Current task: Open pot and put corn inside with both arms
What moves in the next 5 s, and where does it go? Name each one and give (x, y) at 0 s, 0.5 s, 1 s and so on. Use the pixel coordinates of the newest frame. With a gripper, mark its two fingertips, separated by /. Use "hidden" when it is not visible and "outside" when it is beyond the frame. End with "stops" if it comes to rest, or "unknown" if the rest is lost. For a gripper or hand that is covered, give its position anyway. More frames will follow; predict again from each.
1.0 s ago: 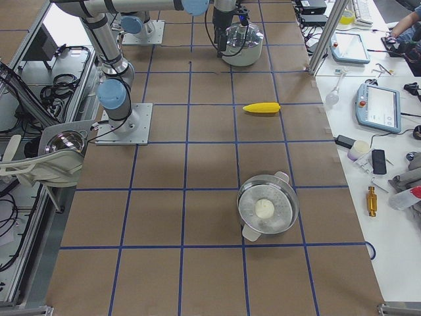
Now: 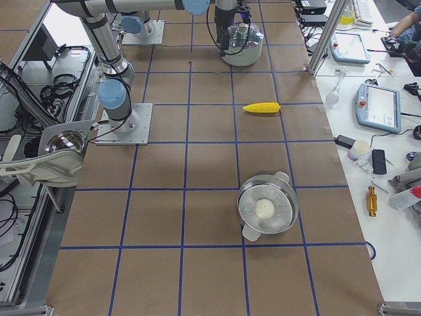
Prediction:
yellow corn cob: (262, 108) (262, 108) (262, 108) (262, 108) (262, 108) (262, 108) (262, 108) (262, 108) (262, 108) (262, 108) (265, 95)
glass pot lid: (242, 33) (242, 33) (242, 33) (242, 33) (242, 33) (242, 33) (242, 33) (242, 33) (243, 21) (244, 9) (243, 6)
right gripper: (222, 56)/(223, 51) (222, 56)/(222, 50) (221, 55)/(222, 50) (221, 56)/(222, 51) (221, 56)/(222, 51) (229, 66)/(230, 61) (246, 85)/(246, 80) (263, 105)/(262, 99) (264, 108)/(263, 102) (264, 111)/(264, 105) (267, 100)/(266, 94)

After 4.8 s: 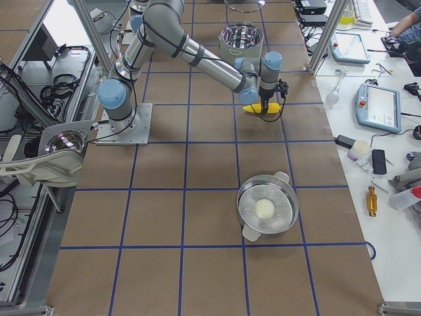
yellow corn cob: (262, 108) (269, 78) (262, 60) (253, 45) (245, 31) (243, 36) (242, 42) stops
glass pot lid: (244, 2) (242, 12) (241, 16) (240, 18) stops
right gripper: (264, 113)/(264, 107) (270, 83)/(269, 77) (262, 66)/(262, 60) (253, 50)/(253, 45) (245, 36)/(245, 30) (248, 37)/(247, 32) (251, 38)/(250, 33) (247, 46)/(247, 41) (238, 60)/(238, 54) (231, 62)/(232, 56) (226, 61)/(226, 55)

